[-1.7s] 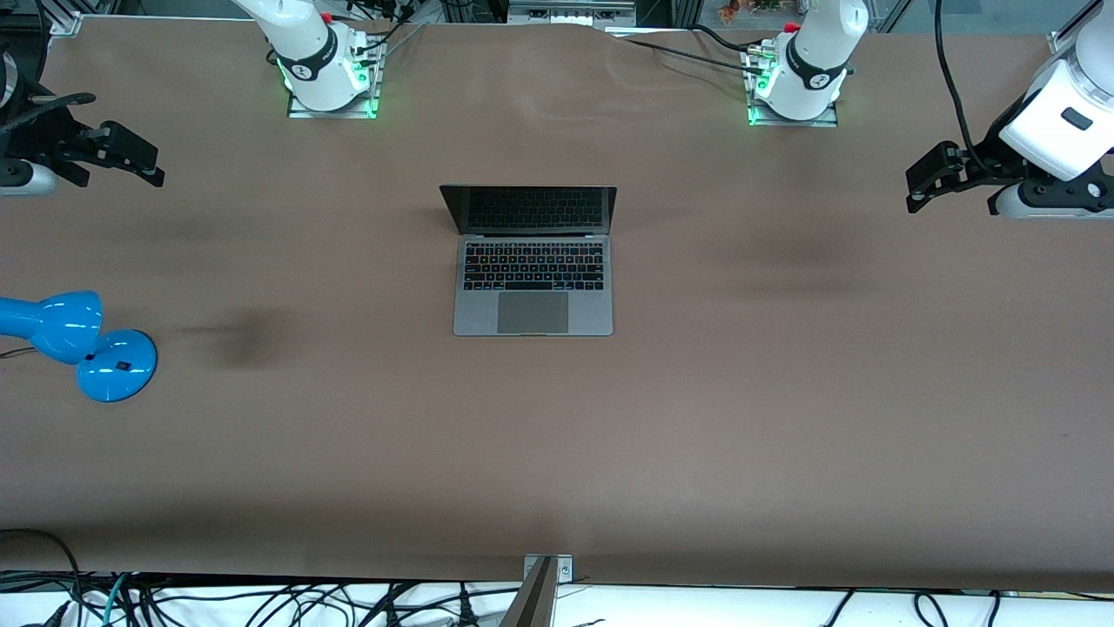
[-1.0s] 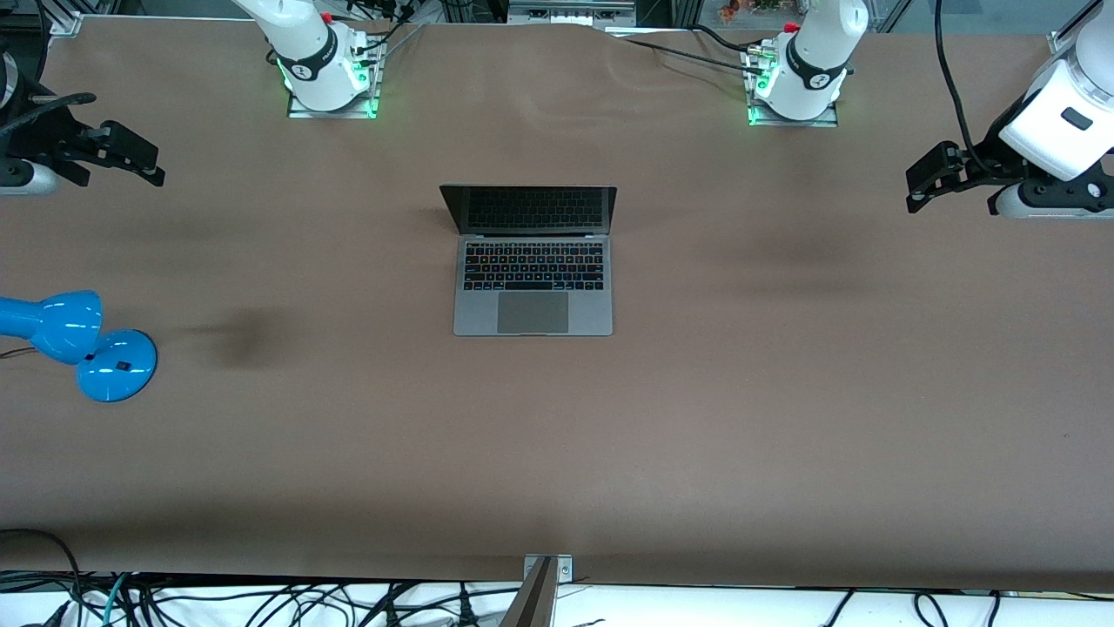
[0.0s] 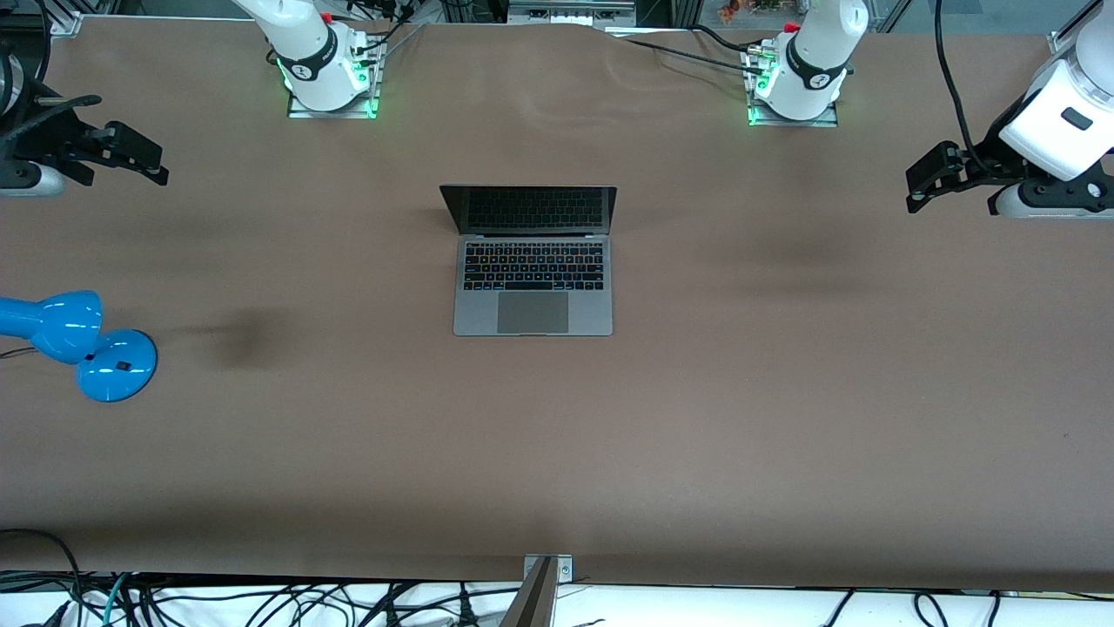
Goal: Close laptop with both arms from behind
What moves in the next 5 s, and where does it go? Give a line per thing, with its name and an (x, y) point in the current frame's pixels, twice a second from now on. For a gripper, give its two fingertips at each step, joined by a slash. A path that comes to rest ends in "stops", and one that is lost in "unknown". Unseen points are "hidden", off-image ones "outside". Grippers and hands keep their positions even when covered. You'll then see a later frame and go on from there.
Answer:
grey laptop: (531, 260) (531, 260) (531, 260) (531, 260) (531, 260) (531, 260) (531, 260) (531, 260) (531, 262) (532, 273) (533, 284)
robot's left gripper: (911, 206)/(987, 207) (910, 210)/(985, 210) (890, 222)/(961, 223) (758, 208)/(822, 207) (657, 175)/(716, 172) (618, 162)/(672, 160) (603, 148)/(630, 143) (596, 156)/(596, 156) (594, 185)/(594, 185) (598, 216)/(598, 216) (598, 236)/(599, 236)
robot's right gripper: (95, 179)/(163, 179) (100, 181)/(167, 181) (169, 188)/(234, 177) (276, 180)/(335, 166) (360, 177)/(410, 170) (423, 166)/(445, 164) (442, 162)/(453, 161) (451, 164)/(453, 164) (460, 181)/(462, 180) (464, 200)/(466, 200) (455, 225)/(458, 224)

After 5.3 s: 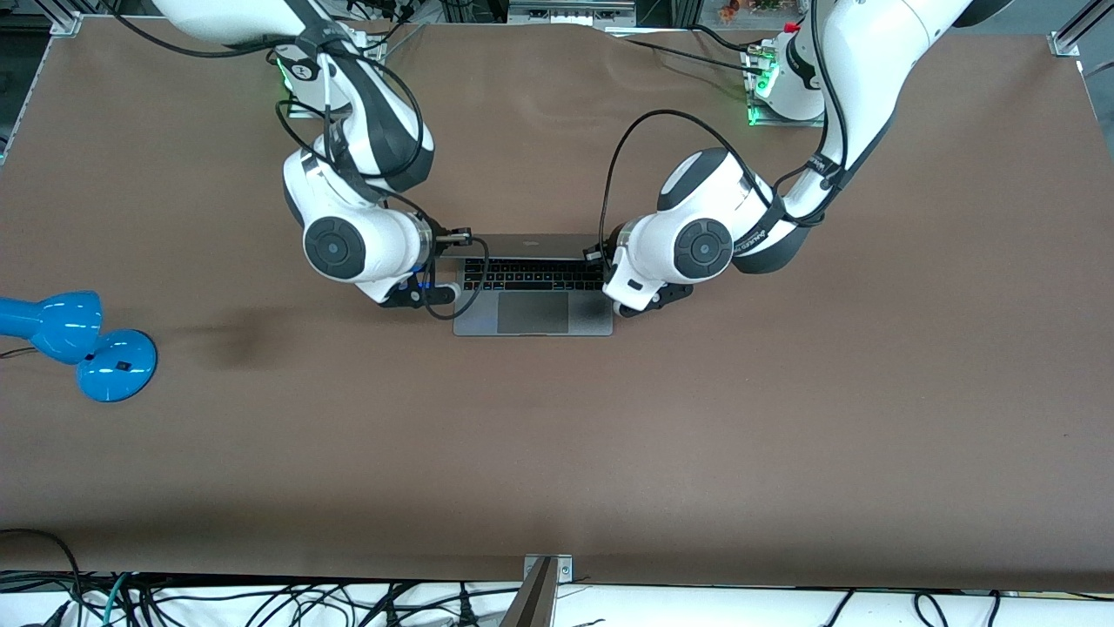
robot's left gripper: (603, 246)/(603, 246) (606, 257)/(607, 257) (603, 276)/(604, 276) (601, 291)/(602, 291) (605, 297)/(605, 296) (600, 303)/(600, 303) (599, 305)/(600, 305) (596, 320)/(616, 312) (612, 329)/(658, 314) (674, 312)/(728, 301) (753, 287)/(815, 282)
robot's right gripper: (450, 237)/(452, 237) (448, 254)/(450, 254) (457, 274)/(459, 274) (462, 299)/(464, 299) (461, 307)/(464, 307) (465, 316)/(467, 316) (465, 318)/(469, 318) (436, 319)/(471, 314) (344, 257)/(400, 248) (219, 208)/(288, 207) (130, 193)/(202, 202)

